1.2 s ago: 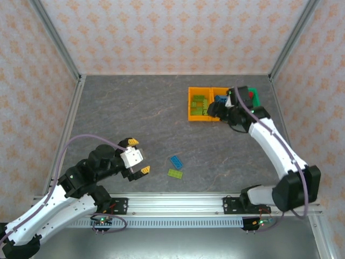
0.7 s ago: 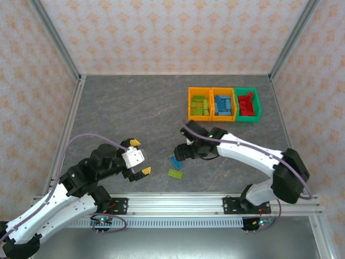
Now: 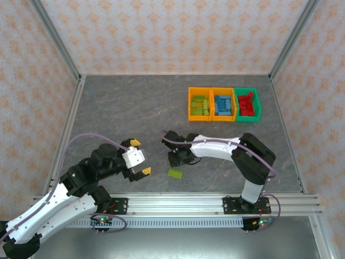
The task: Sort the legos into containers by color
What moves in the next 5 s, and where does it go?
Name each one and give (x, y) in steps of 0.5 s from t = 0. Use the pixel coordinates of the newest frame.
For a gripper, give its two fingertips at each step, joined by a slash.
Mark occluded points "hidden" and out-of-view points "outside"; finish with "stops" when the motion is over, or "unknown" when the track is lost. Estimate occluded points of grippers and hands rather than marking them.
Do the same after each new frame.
lime green lego brick: (175, 174) (175, 174) (175, 174) (175, 174) (175, 174) (175, 174) hidden hidden hidden hidden (194, 108)
robot's left gripper: (141, 145)/(150, 167) (141, 145)/(150, 167) (138, 142)/(150, 163) (132, 136)/(147, 153) (131, 130)/(151, 136) (163, 166)/(181, 173) (171, 171)/(185, 177) (173, 171)/(184, 175) (188, 119)/(200, 121) (199, 94)/(211, 96) (187, 91)/(204, 93)
robot's right gripper: (174, 162)/(181, 160) (175, 159)/(181, 158) (195, 132)/(200, 132) (222, 94)/(229, 96) (220, 98)/(231, 104) (220, 123)/(235, 130) (218, 127)/(234, 134) (218, 134)/(233, 143) (219, 133)/(233, 142) (221, 133)/(235, 143) (224, 130)/(240, 141)

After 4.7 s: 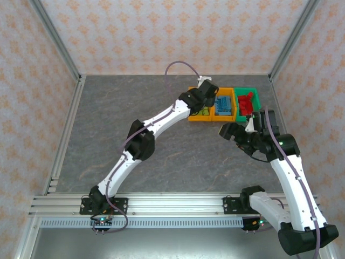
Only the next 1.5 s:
robot's left gripper: (197, 94)/(209, 95) (177, 89)/(195, 91) (119, 116)/(141, 119) (100, 133)/(120, 132)
robot's right gripper: (222, 133)/(237, 143) (226, 126)/(244, 137) (238, 132)/(257, 139) (236, 121)/(254, 126)

